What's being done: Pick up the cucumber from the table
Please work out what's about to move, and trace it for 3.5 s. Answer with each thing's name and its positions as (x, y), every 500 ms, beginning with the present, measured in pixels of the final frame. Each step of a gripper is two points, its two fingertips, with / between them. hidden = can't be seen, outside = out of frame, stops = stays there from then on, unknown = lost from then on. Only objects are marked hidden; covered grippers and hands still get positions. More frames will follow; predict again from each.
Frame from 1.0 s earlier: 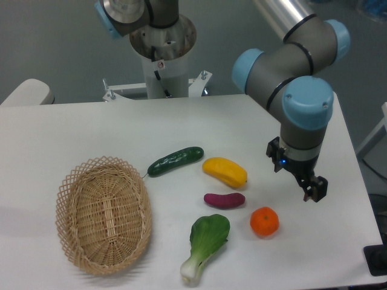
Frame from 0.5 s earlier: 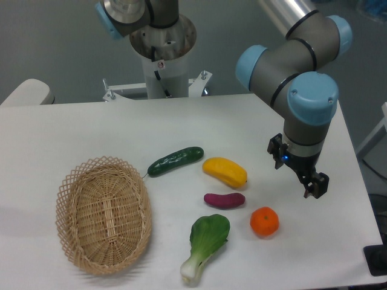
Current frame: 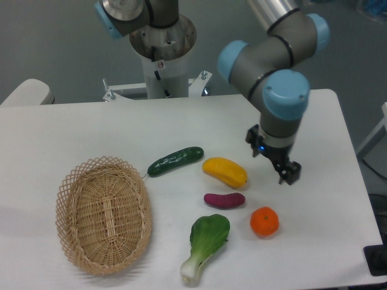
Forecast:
dark green cucumber: (175, 161) (175, 161) (175, 161) (175, 161) (175, 161) (179, 164) (203, 164) (262, 161)
gripper: (281, 181)/(257, 156) (230, 159)/(207, 139) (186, 165)/(168, 144) (182, 167)/(165, 146) (181, 169)/(164, 147) (178, 165)/(174, 161) (199, 168)/(195, 163) (262, 164)/(259, 159)

